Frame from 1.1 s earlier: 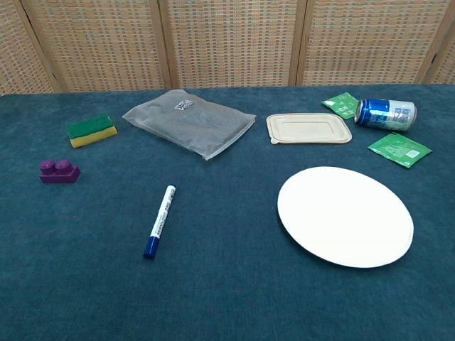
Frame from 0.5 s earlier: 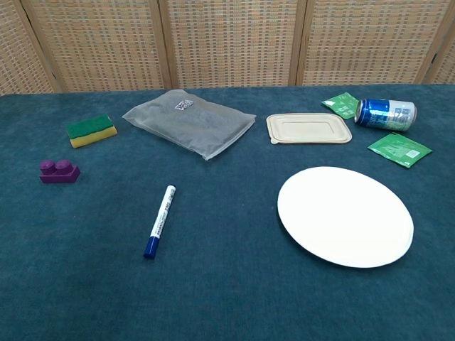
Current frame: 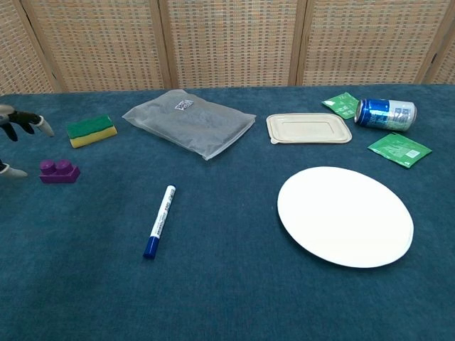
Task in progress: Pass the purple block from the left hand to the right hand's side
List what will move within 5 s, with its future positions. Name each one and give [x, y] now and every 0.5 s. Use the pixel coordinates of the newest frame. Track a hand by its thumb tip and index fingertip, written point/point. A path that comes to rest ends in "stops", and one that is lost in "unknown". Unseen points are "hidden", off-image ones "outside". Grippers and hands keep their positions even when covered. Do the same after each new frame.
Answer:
purple toy block: [60, 172] [60, 172] [57, 173] [89, 149] [164, 145] [212, 168] [221, 177] stops
left robot hand: [27, 175]/[53, 136] [57, 186]/[77, 158] [59, 183]/[69, 164] [92, 159]/[101, 141] [166, 157]/[175, 139] [204, 167]/[216, 136] [187, 144]/[210, 80] outside outside outside outside
right robot hand: outside outside outside outside outside outside outside outside [344, 158]/[316, 90] [286, 175]/[264, 112] [248, 182]/[234, 119]

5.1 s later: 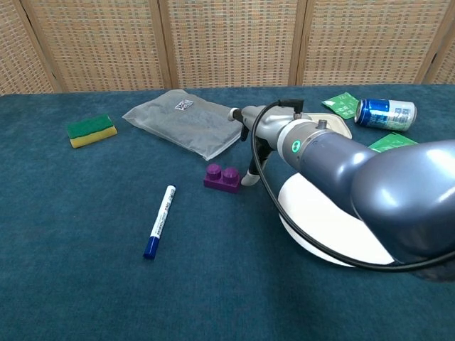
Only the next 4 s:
purple toy block: [223, 179] [223, 179] [223, 179] [222, 179] [220, 172] [252, 150] [326, 136] [334, 146] [336, 153]
right robot hand: [242, 183]/[230, 119] [224, 187]/[215, 125] [216, 193]/[210, 141] [218, 191]/[217, 161] [218, 183]/[219, 162] [250, 160]/[251, 141] [325, 145]/[324, 128] [334, 154]/[332, 138] [336, 150]/[320, 113]

